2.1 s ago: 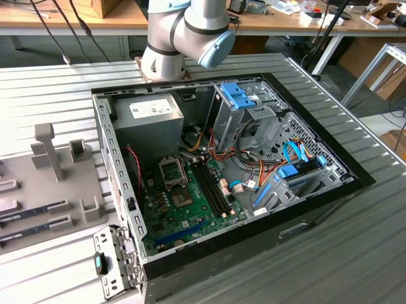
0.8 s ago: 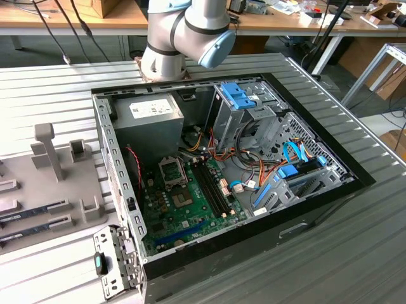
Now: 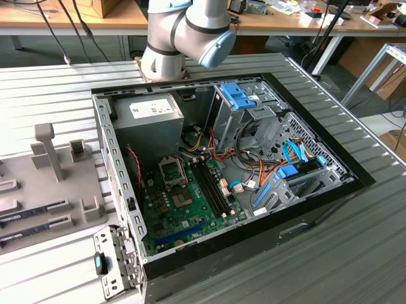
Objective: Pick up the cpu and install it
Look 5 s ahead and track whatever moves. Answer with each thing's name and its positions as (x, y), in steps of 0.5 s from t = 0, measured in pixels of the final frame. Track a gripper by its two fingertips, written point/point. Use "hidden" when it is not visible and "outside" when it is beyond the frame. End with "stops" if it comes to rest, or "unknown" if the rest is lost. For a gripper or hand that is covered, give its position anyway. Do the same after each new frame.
gripper: outside outside outside outside (5, 104)/outside (8, 104)/outside (11, 104)/outside (14, 103)/outside (18, 103)/outside (22, 102)/outside (26, 102)/outside

